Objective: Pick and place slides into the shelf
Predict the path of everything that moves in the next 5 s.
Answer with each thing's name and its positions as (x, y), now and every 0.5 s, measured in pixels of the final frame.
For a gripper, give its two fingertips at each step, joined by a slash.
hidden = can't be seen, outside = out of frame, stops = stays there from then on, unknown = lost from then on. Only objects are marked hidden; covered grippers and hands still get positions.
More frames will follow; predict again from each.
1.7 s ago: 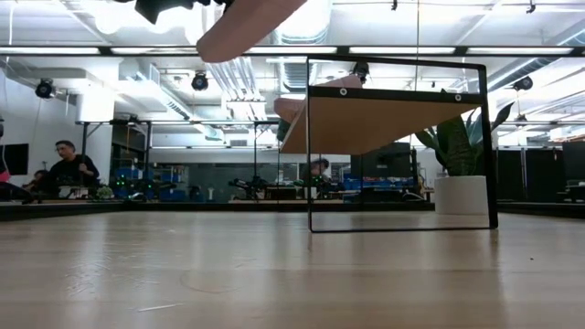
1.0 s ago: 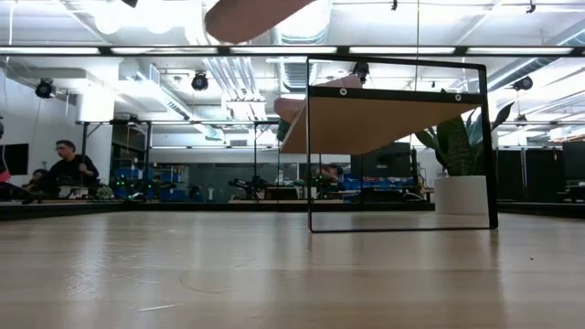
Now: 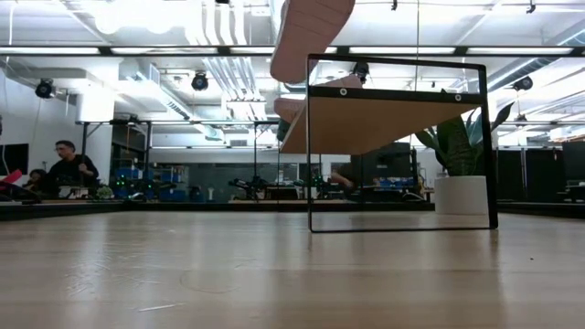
pink slide sandal: (313, 20) (308, 16) (303, 11) (307, 3) (322, 3) (331, 3) (337, 4) (343, 5) (336, 5) (347, 30) (358, 63)
robot's right gripper: outside outside outside outside outside outside outside outside outside (336, 2)/(336, 2) (354, 50)/(354, 50)

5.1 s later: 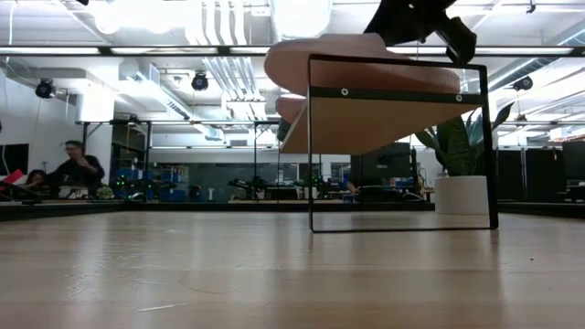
pink slide sandal: (360, 69) (360, 68) (360, 68) (360, 68) (360, 68) (361, 69) (368, 76) (366, 82) stops
robot's left gripper: outside outside outside (273, 12)/(259, 1) (279, 19)/(279, 19) (287, 41)/(287, 41) (287, 57)/(287, 57) (260, 38)/(260, 38) (196, 14)/(196, 14) (174, 57)/(174, 57) (143, 89)/(143, 89)
robot's right gripper: (357, 55)/(357, 55) (369, 49)/(363, 43) (366, 3)/outside outside outside outside outside outside (389, 1)/(385, 1) (389, 33)/(385, 31) (413, 21)/(412, 21)

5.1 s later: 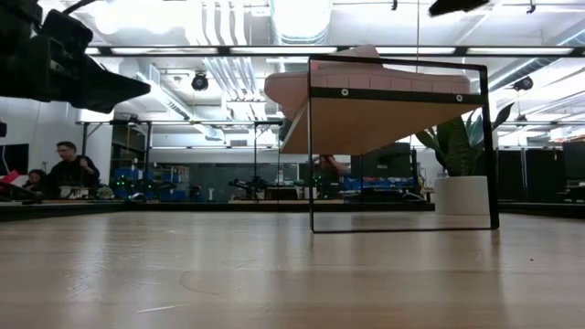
robot's right gripper: (428, 15)/(426, 16) (480, 45)/(477, 46) (475, 46)/(473, 47) (487, 30)/(484, 32) (501, 46)/(498, 47) (498, 61)/(495, 62) (496, 66)/(493, 67) stops

